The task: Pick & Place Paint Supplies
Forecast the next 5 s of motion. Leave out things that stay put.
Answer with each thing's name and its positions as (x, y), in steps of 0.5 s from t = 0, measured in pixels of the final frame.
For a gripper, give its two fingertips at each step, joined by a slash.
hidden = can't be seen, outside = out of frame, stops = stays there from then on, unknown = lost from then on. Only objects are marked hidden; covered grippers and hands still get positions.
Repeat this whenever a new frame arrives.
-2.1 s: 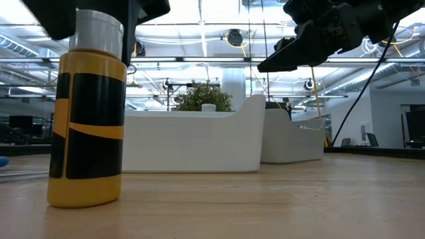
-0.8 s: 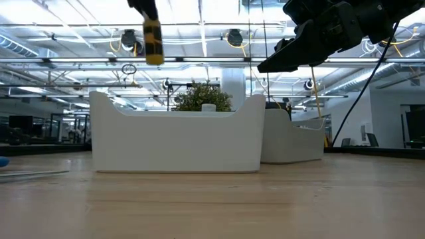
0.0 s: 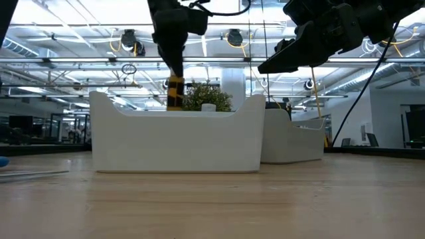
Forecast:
yellow paint bottle with black tape and white cap: (175, 94) hidden hidden (158, 130) stops
blue-handled scissors: (3, 161) (3, 161) (3, 161) (3, 161) (3, 161) (3, 161) (3, 161) (3, 161) (6, 162) (9, 164) (12, 163)
robot's left gripper: (179, 79)/(179, 77) (168, 115)/(169, 114) (170, 121)/(171, 120) (164, 117)/(165, 114) (159, 76)/(161, 67) (94, 42)/(92, 25) outside/(17, 91) outside outside outside (33, 162)/(33, 162)

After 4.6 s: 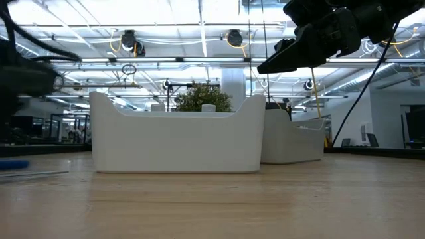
blue-handled scissors: (10, 164) (13, 162) (16, 161) (19, 159) (19, 160) (19, 160) (19, 160) (19, 161) (19, 160) (20, 160) (22, 157)
robot's left gripper: outside (33, 160)/(34, 160) (38, 142)/(43, 142) (37, 144)/(51, 141) (36, 160)/(56, 160) (37, 155)/(53, 154) (37, 156)/(54, 155) (32, 159)/(50, 158) (14, 161)/(33, 161) (22, 166)/(40, 168) (26, 175)/(28, 175)

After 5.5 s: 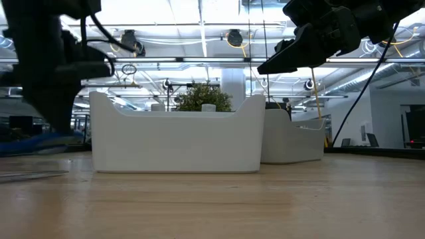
blue-handled scissors: (35, 143) (30, 158) (30, 158) (28, 157) (30, 157) (32, 158) (34, 162) stops
robot's left gripper: (58, 134)/(58, 134) (72, 82)/(72, 82) (10, 137)/(30, 139) outside/(23, 171) outside/(4, 172) outside outside outside (48, 142)/(48, 142) (57, 151)/(58, 151) (59, 151)/(64, 148)

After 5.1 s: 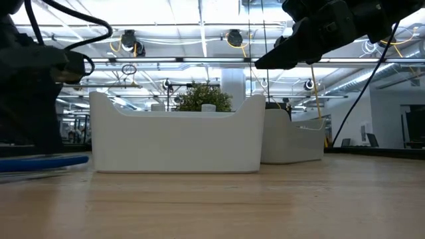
blue-handled scissors: (35, 164) (37, 164) (39, 164) (41, 165) (42, 165) (42, 165) (42, 165) (42, 165) (30, 160) (19, 160) (14, 160)
robot's left gripper: (54, 154)/(61, 150) (47, 172)/(54, 172) (67, 148)/(73, 143) (70, 162)/(73, 157) (53, 184)/(56, 185) (42, 189)/(43, 189) (50, 185)/(51, 185) (56, 183)/(57, 183) (77, 146)/(77, 146) (35, 150)/(38, 150) outside

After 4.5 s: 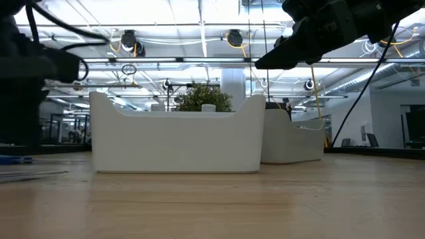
blue-handled scissors: (19, 160) (14, 160) (10, 161) (8, 161) (7, 160) (9, 160) (15, 159) (26, 160) (30, 160) stops
robot's left gripper: (35, 150)/(38, 150) outside outside outside outside outside outside (12, 134)/(11, 134) (43, 123)/(59, 124) (36, 140)/(52, 144) (35, 150)/(50, 157)

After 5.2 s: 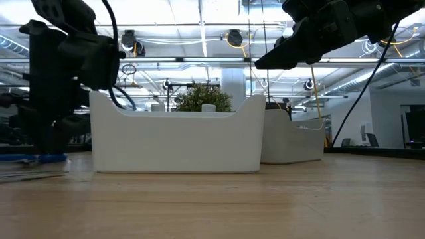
blue-handled scissors: (31, 159) (30, 159) (33, 159) (45, 159) (44, 159) (42, 159) (39, 158) (41, 158) (42, 159) (36, 161) (36, 161)
robot's left gripper: (42, 155)/(55, 161) (53, 161)/(57, 163) (62, 160)/(62, 160) (86, 131)/(86, 131) (60, 134)/(60, 137) (41, 147)/(22, 154) (38, 161)/(19, 168) (33, 171)/(29, 174) (23, 165)/(20, 166) (23, 138)/(23, 138) (4, 124)/(3, 124)
robot's right gripper: (257, 62)/(252, 67) (257, 62)/(252, 67) (258, 63)/(252, 68) (258, 64)/(253, 68) (258, 63)/(253, 68) (239, 61)/(236, 67) (228, 63)/(227, 70) (228, 49)/(225, 58) (227, 48)/(225, 58) (225, 36)/(223, 48) outside/(164, 3)

